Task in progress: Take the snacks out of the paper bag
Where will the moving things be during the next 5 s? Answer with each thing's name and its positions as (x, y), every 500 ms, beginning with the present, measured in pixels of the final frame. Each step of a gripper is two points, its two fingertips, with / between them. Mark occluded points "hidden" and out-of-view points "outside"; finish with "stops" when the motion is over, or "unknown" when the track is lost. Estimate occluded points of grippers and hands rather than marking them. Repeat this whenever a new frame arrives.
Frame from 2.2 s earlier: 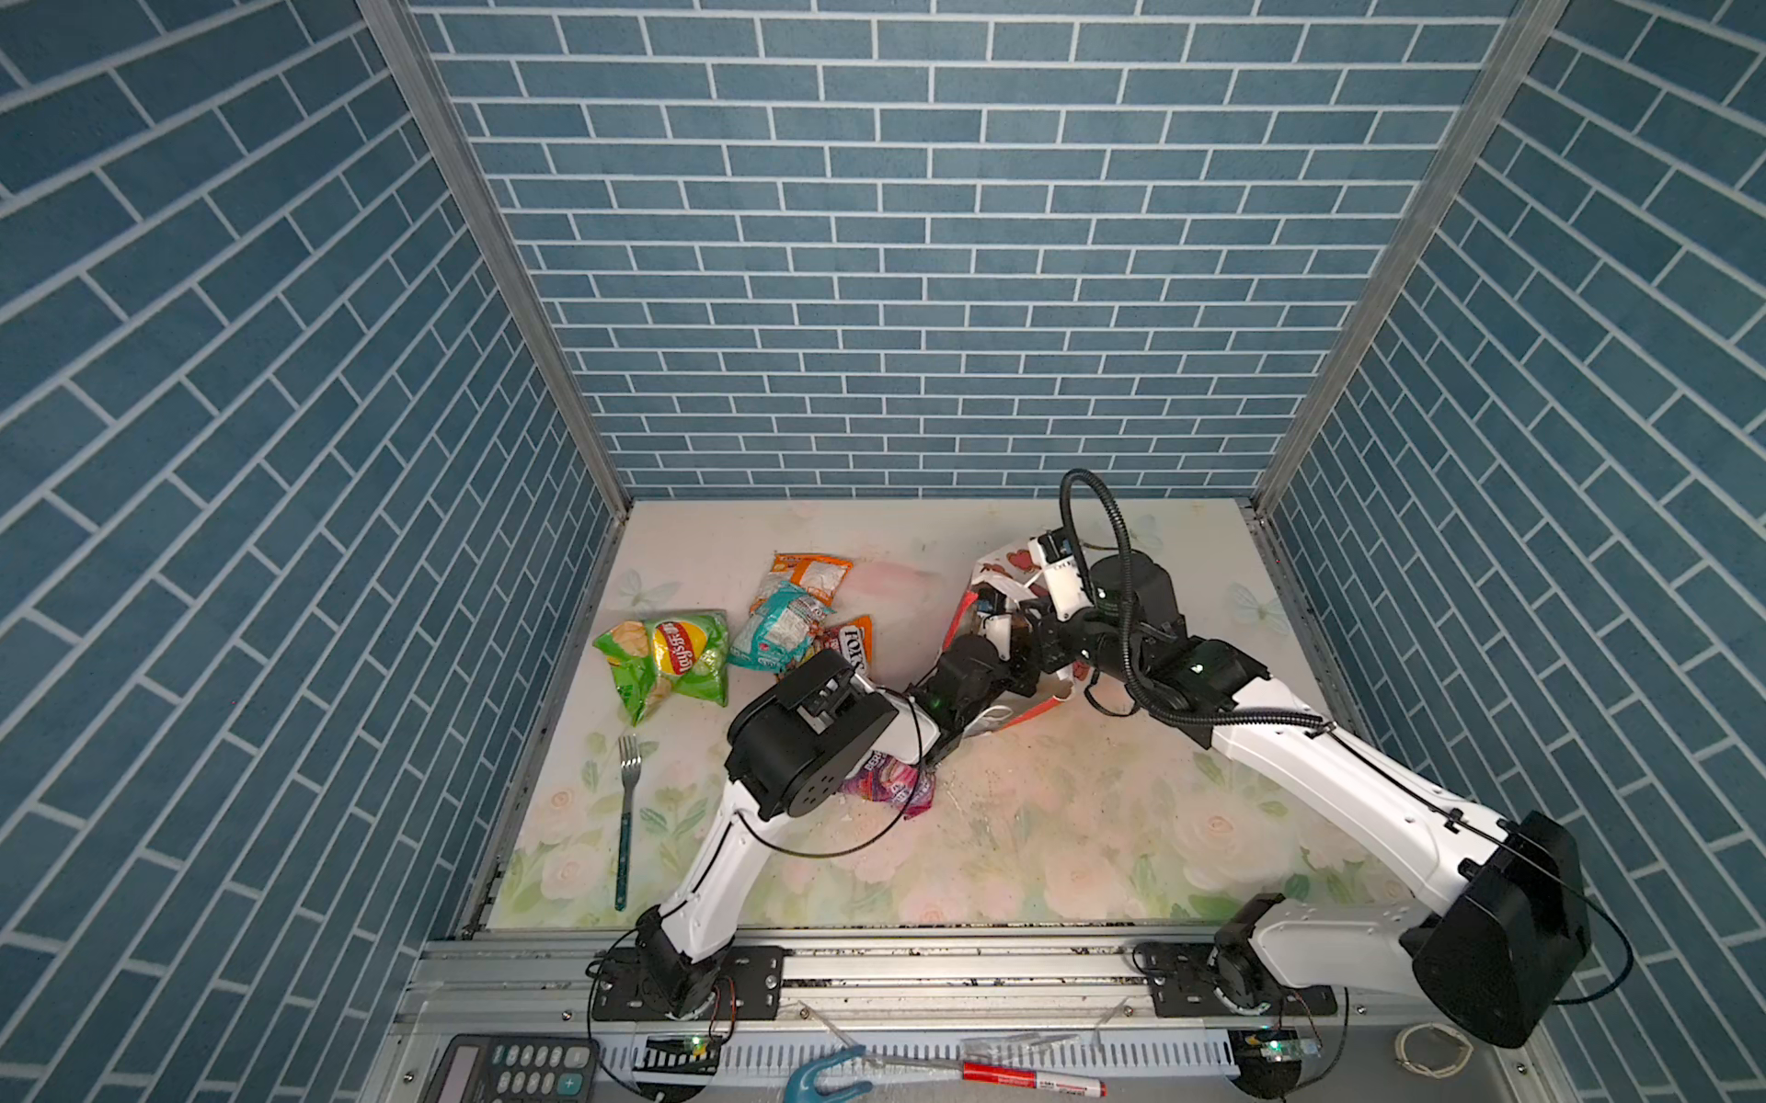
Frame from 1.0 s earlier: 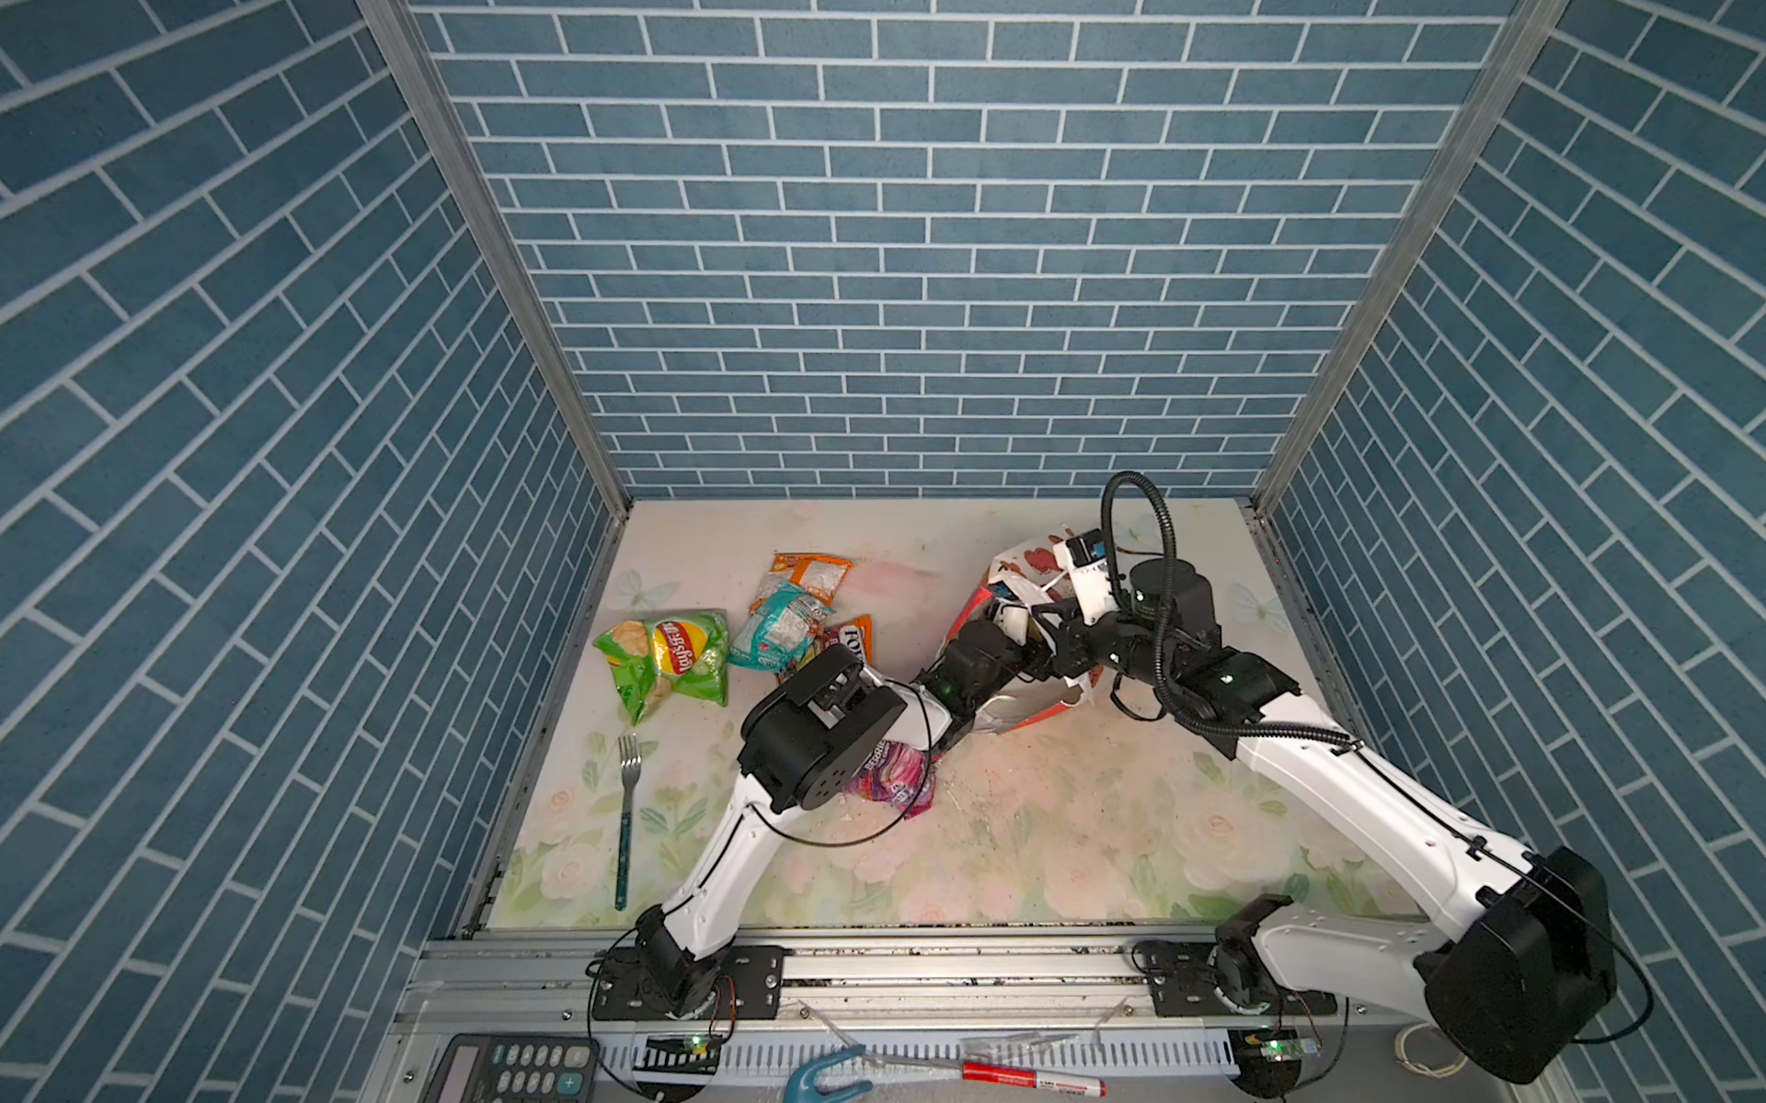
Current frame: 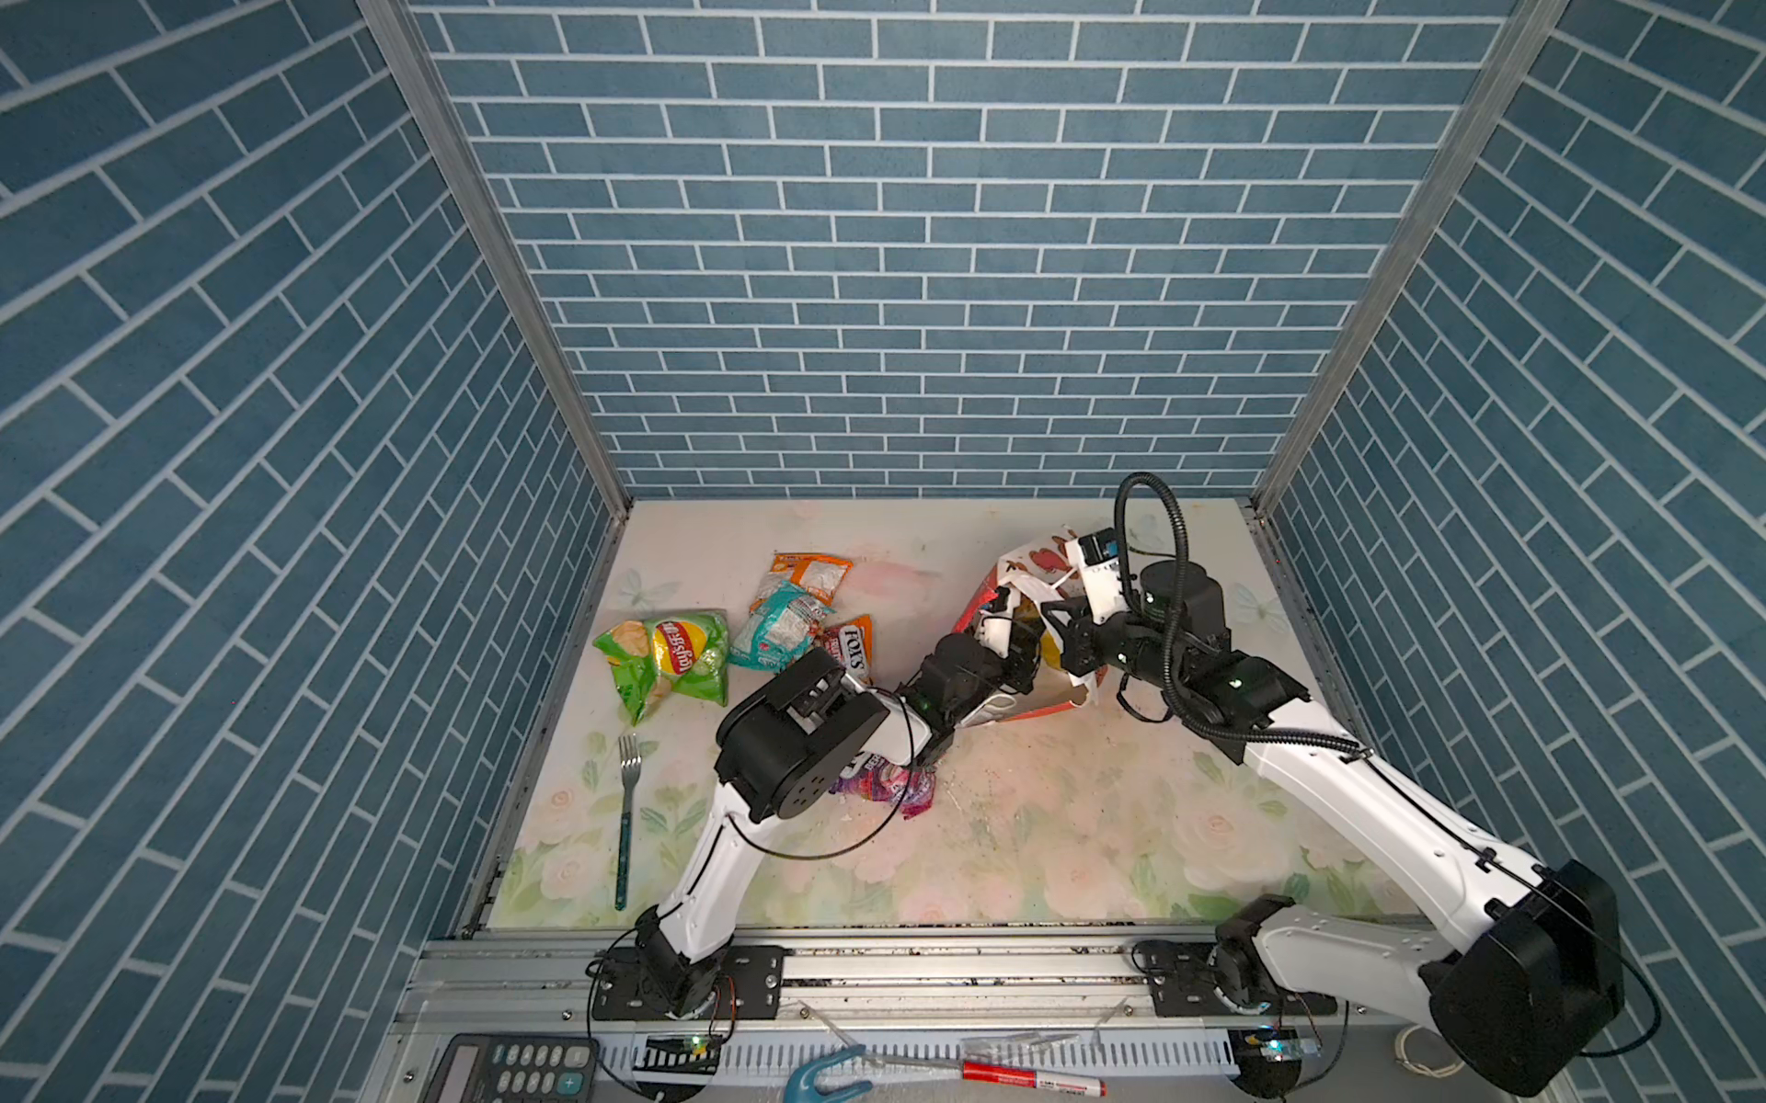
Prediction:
yellow snack packet: (1046, 637) (1043, 632) (1043, 630) (1041, 627) (1038, 624) (1034, 622) (1033, 618) (1036, 613) (1038, 607) (1039, 598) (1040, 588)
robot's left gripper: (1042, 622)/(1044, 623) (1036, 620)/(1038, 621) (1035, 619)/(1037, 620) (1035, 618)/(1036, 619) (1030, 617)/(1031, 618) (1026, 614)/(1028, 615) (1018, 609)/(1020, 610) (1015, 609)/(1016, 610) (1027, 601)/(1029, 602) (1043, 580)/(1045, 580) (1027, 569)/(1029, 569)
robot's right gripper: (1045, 607)/(1046, 606) (1053, 605)/(1054, 605) (1059, 602)/(1060, 602) (1065, 600)/(1067, 600) (1071, 598)/(1073, 598) (1077, 598)/(1079, 597) (1084, 595)/(1085, 595) stops

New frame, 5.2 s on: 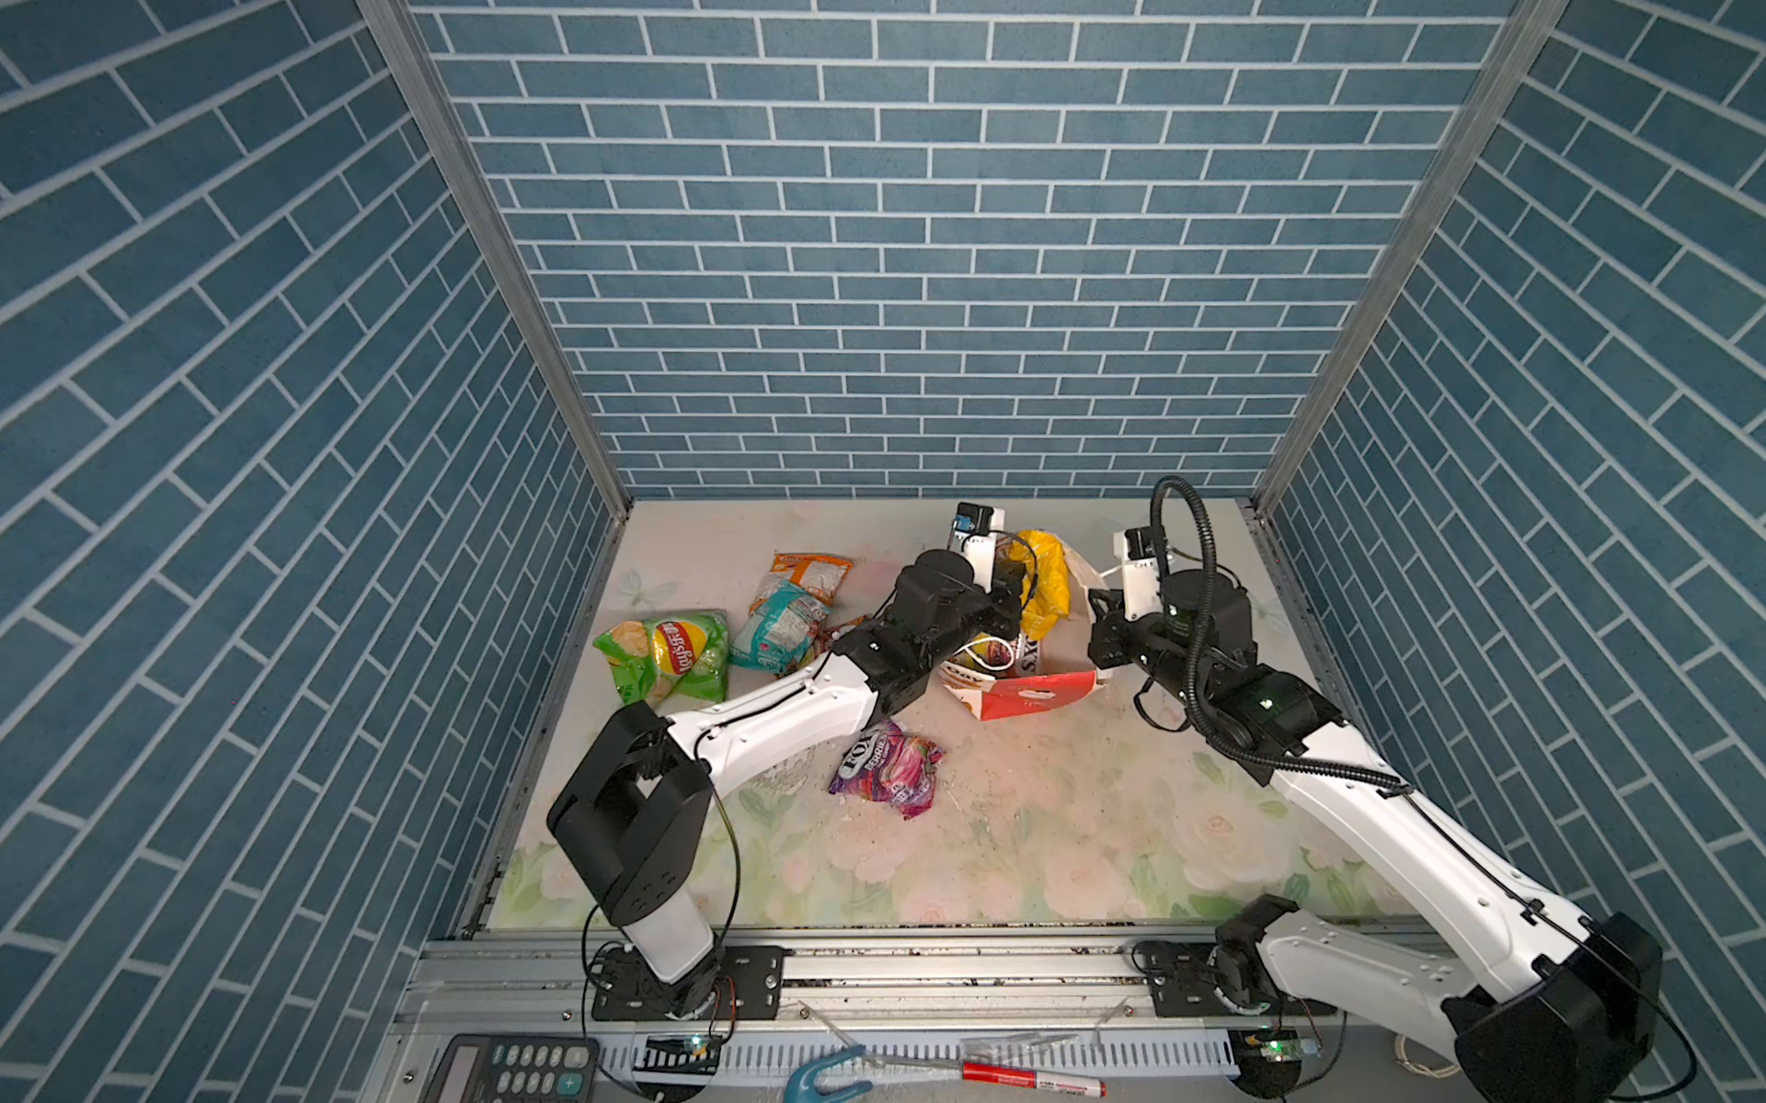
yellow snack packet: (1040, 585) (1053, 579) (1060, 574) (1035, 550) (1010, 527) (966, 524) (899, 539) (825, 576) (806, 629) (818, 687) (820, 725)
multicoloured Fox's candy packet: (999, 651) (1007, 653) (1021, 656) (1038, 658) (1054, 659) (1051, 662) (1051, 669) (1051, 676) (1052, 676) stops
robot's left gripper: (1021, 566)/(1022, 566) (1049, 564)/(1051, 565) (1042, 563)/(1043, 564) (1009, 520)/(1011, 521) (988, 518)/(990, 518) (943, 515)/(945, 515) (872, 521)/(874, 521) (797, 576)/(800, 576) (774, 619)/(776, 618) (756, 598)/(828, 590) (843, 580)/(915, 593)

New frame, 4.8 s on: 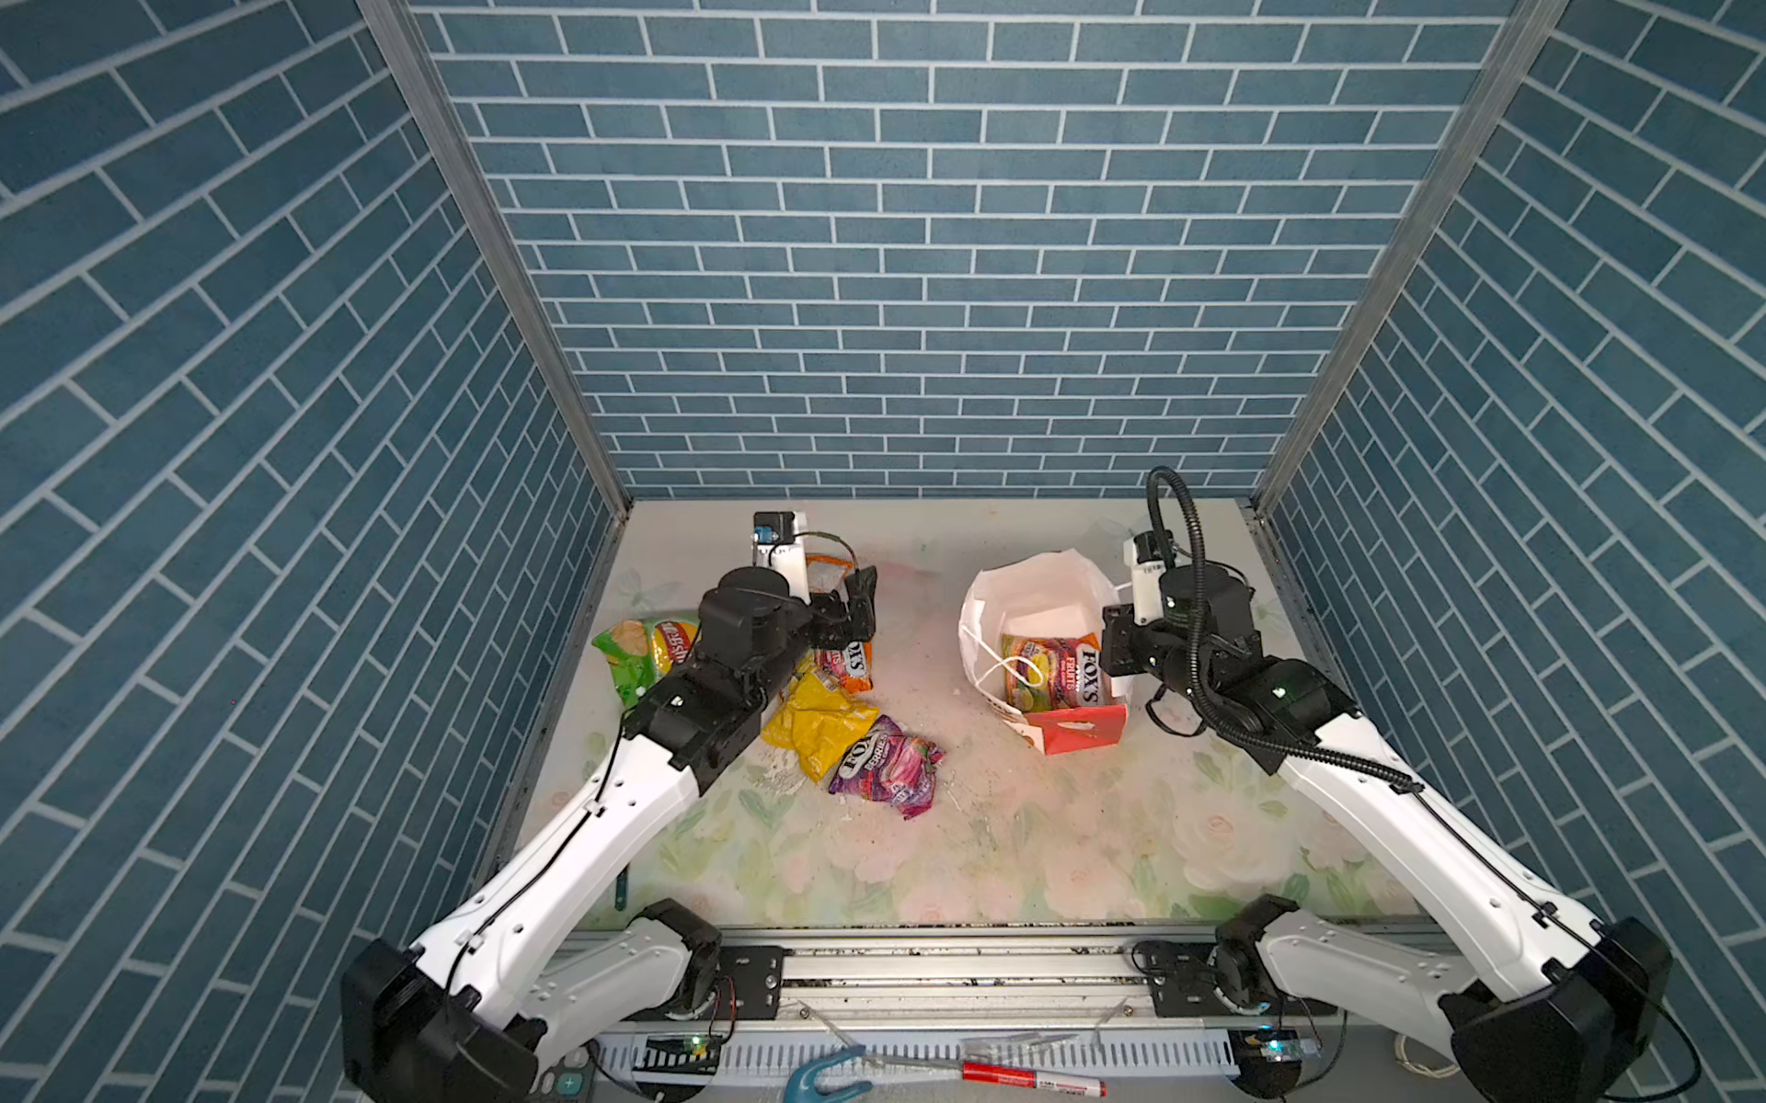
red and white paper bag: (1046, 648) (1079, 640) (1093, 608) (1059, 615) (1037, 644) (1046, 651) (1051, 651) (1062, 651) (1058, 645) stops
multicoloured Fox's candy packet: (1051, 673) (1085, 665) (1107, 630) hidden hidden hidden hidden hidden hidden hidden hidden
robot's left gripper: (800, 570)/(875, 573) (874, 569)/(945, 585) (897, 567)/(965, 586) (893, 580)/(958, 598) (899, 604)/(958, 619) (968, 642)/(1015, 664) (1014, 649)/(1058, 671) (1026, 647)/(1067, 665) (1015, 646)/(1064, 662) (1033, 644)/(1084, 665) (1046, 640)/(1101, 666)
robot's right gripper: (1106, 613)/(1107, 612) (1133, 574)/(1134, 574) (1109, 546)/(1111, 545) (1049, 579)/(1051, 578) (1026, 597)/(1027, 596) (1029, 598)/(1030, 597) (1030, 600)/(1031, 599) (1043, 596)/(1044, 596) stops

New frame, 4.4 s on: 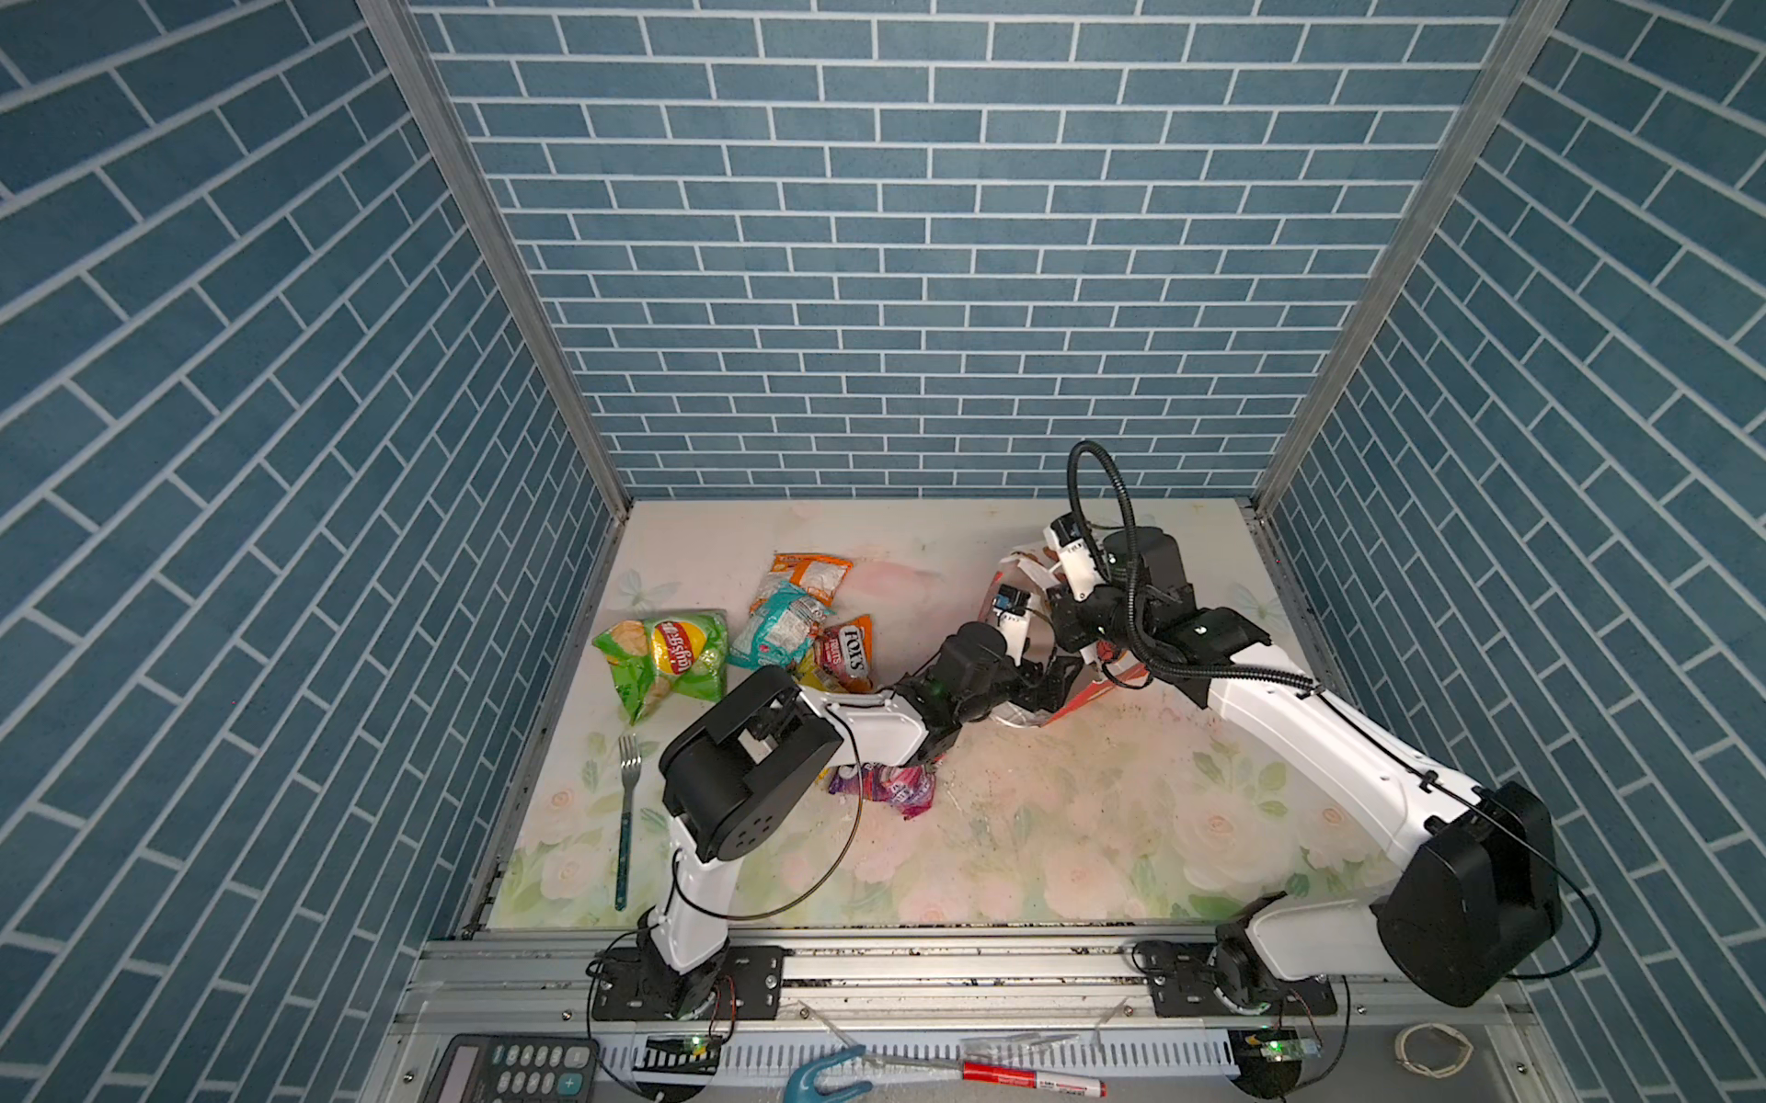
robot's left gripper: (1031, 642)/(1081, 663) (1043, 643)/(1098, 668) (1055, 636)/(1109, 661) (1062, 638)/(1116, 660) (1063, 633)/(1117, 652) (1058, 632)/(1104, 668) (1046, 622)/(1091, 667) (1055, 600)/(1101, 644) (1057, 584)/(1110, 616) (1056, 587)/(1083, 599) (1060, 595)/(1062, 596)

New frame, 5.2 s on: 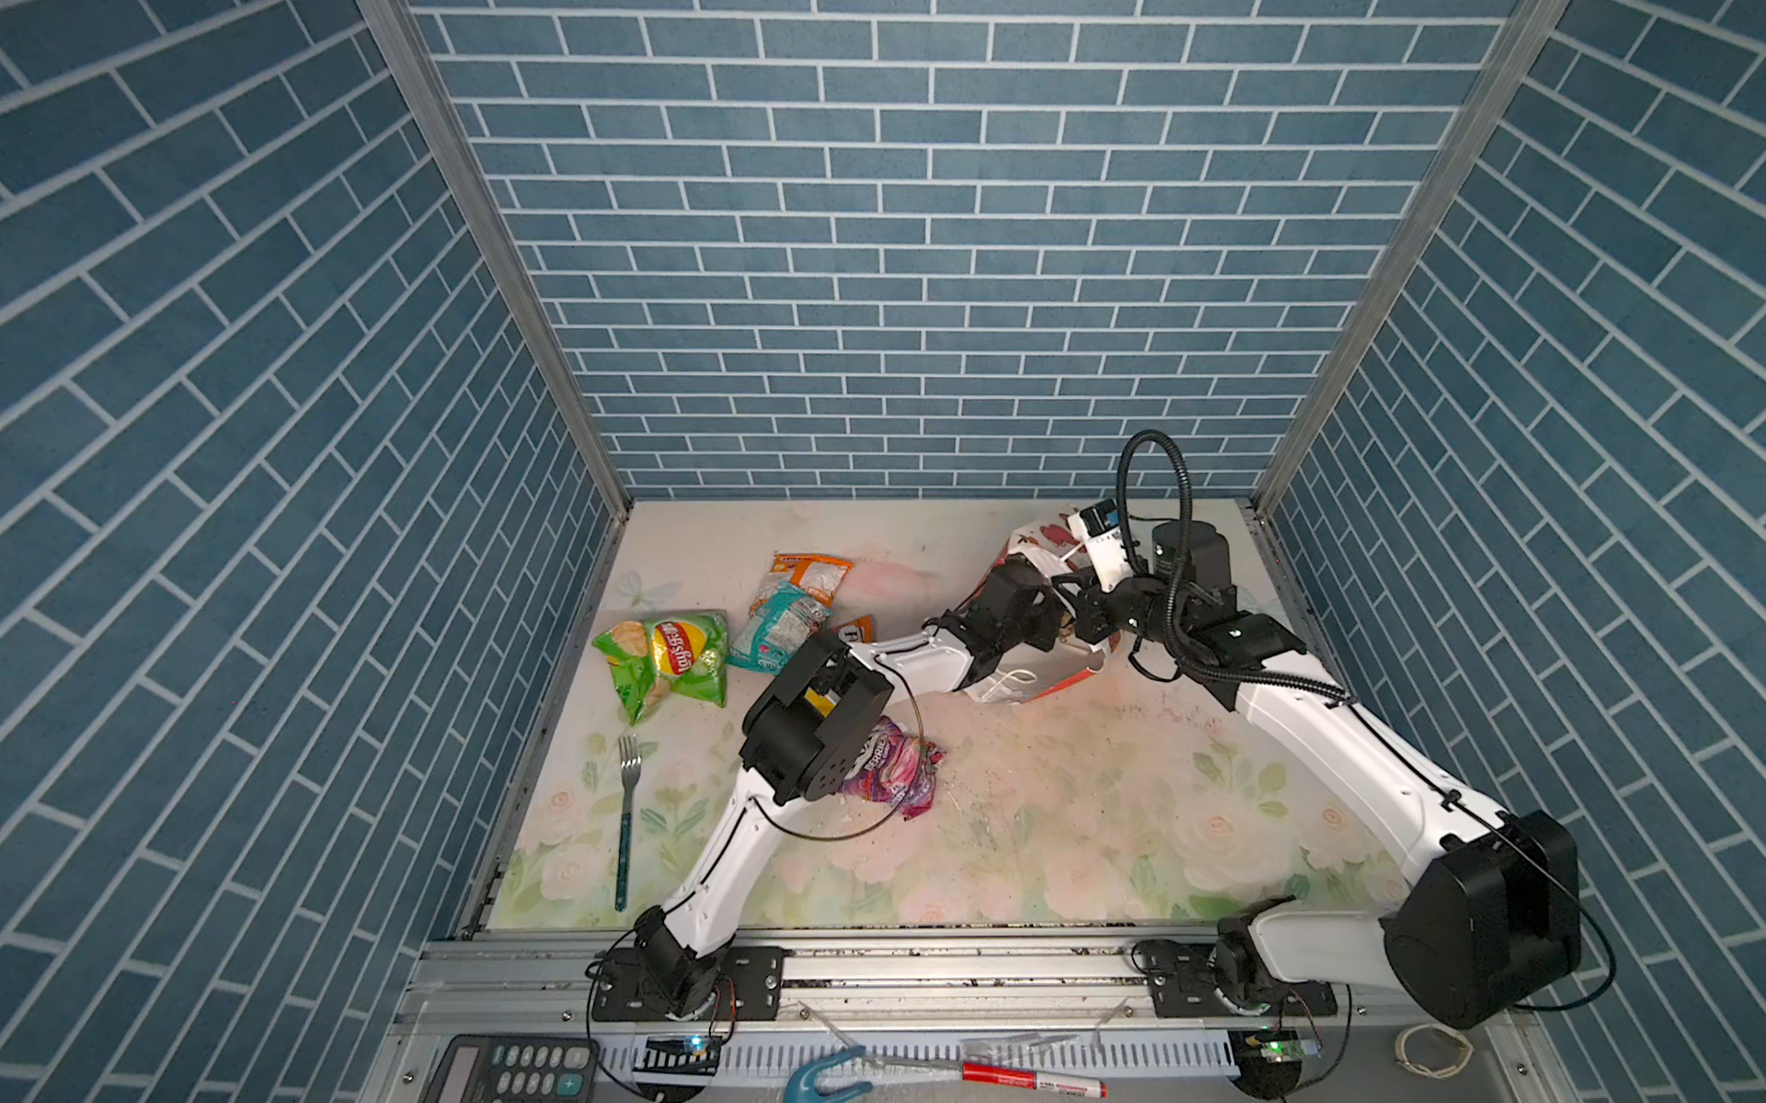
red and white paper bag: (1043, 612) (1043, 609) (1040, 607) (1054, 591) (1065, 584) (1062, 605) (1057, 610) (1043, 614) (1031, 617) stops
multicoloured Fox's candy packet: hidden (1062, 618) hidden hidden (1076, 615) (1073, 630) (1057, 638) (1028, 640) (1003, 641) stops
robot's left gripper: (1051, 598)/(1052, 599) (1035, 581)/(1064, 591) (1050, 581)/(1103, 602) (1068, 575)/(1123, 593) (1088, 577)/(1095, 579) (1078, 600)/(1079, 600) (1069, 592)/(1076, 593) (1032, 586)/(1083, 598) (1030, 534)/(1092, 558) (984, 525)/(1054, 561) (949, 530)/(1010, 561)

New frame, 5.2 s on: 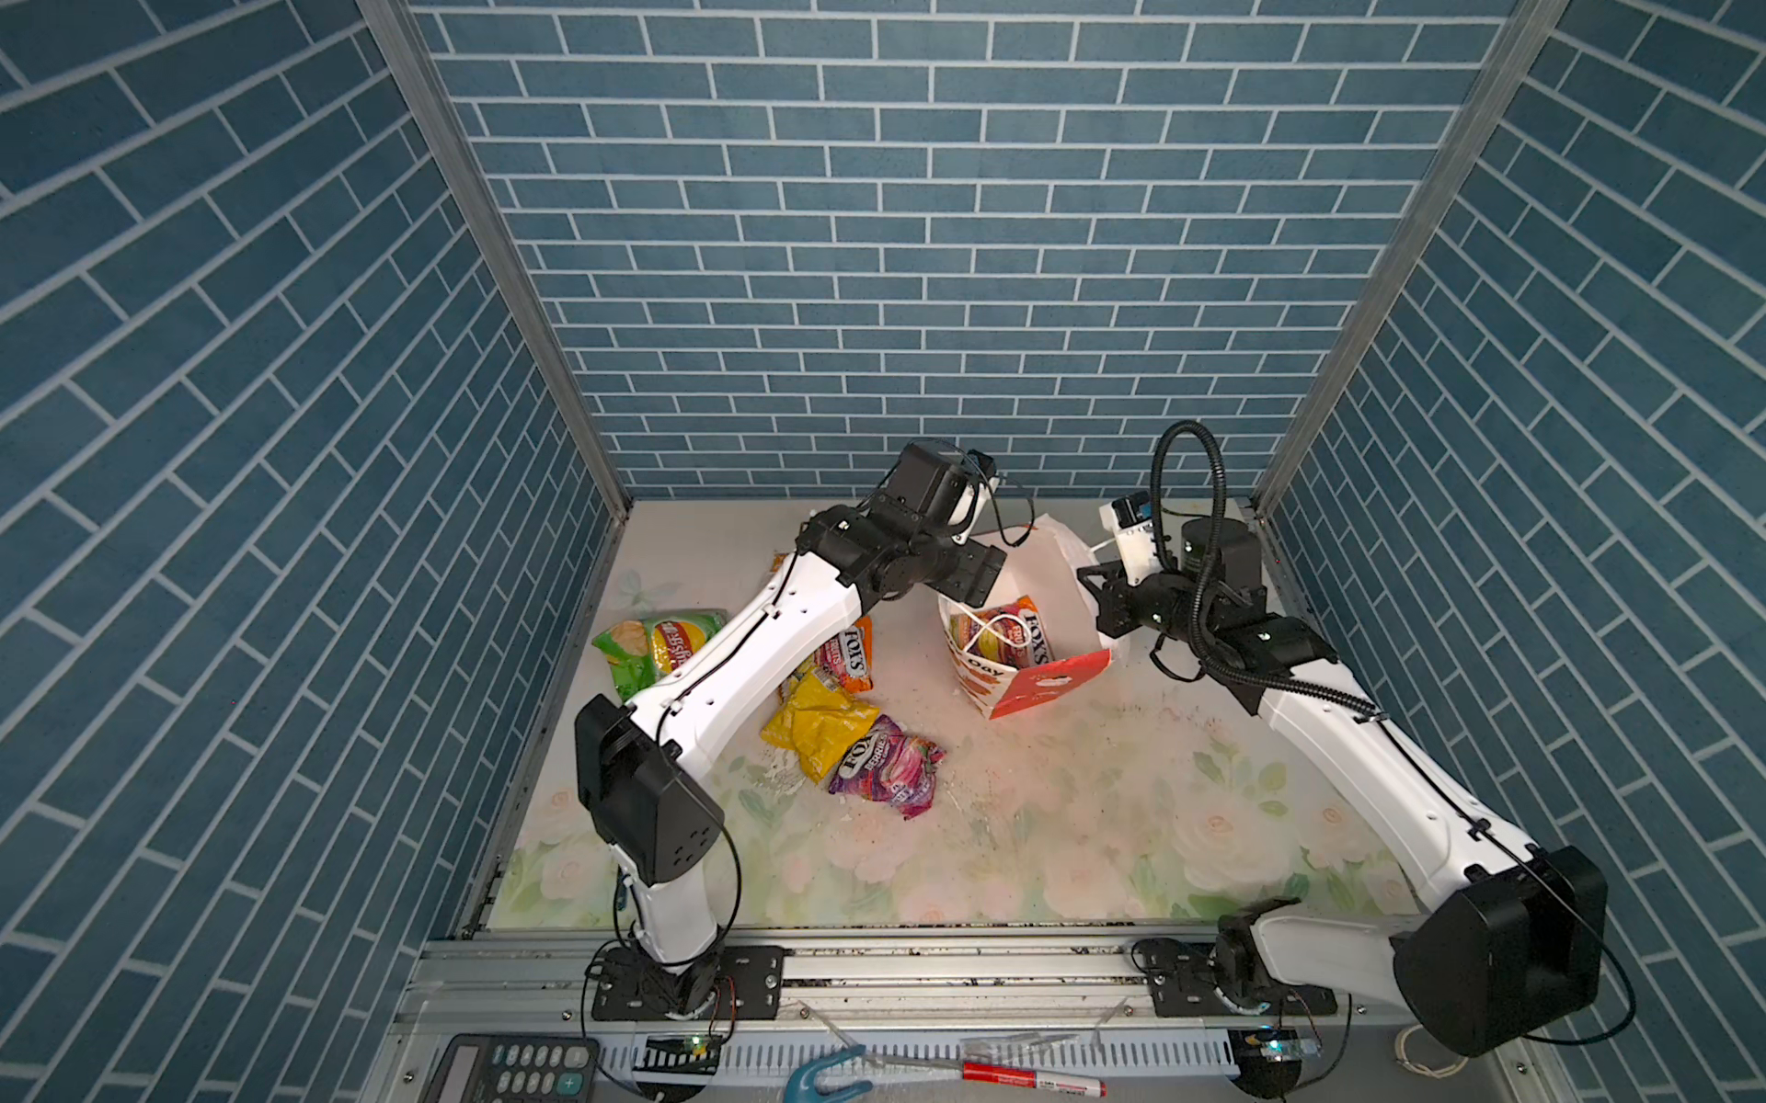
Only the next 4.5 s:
red and white paper bag: (1027, 615) (1024, 612) (993, 545) (919, 513) (944, 559) (951, 581) (956, 585) (969, 587) stops
multicoloured Fox's candy packet: (1002, 634) (1007, 631) (980, 563) (900, 535) hidden hidden hidden hidden hidden hidden
robot's left gripper: (940, 541)/(997, 570) (951, 528)/(983, 542) (971, 511)/(973, 511) (873, 446)/(875, 446) (952, 551)/(954, 551) (966, 577)/(968, 578) (978, 584)/(980, 584) stops
robot's right gripper: (1080, 573)/(1081, 573) (1079, 572)/(1080, 571) (1057, 573)/(1113, 551) (1072, 561)/(1131, 544) (1007, 660)/(1049, 649) (972, 657)/(1008, 650) (956, 641)/(988, 640) (927, 628)/(958, 627) (910, 608)/(954, 611) (910, 601)/(960, 611)

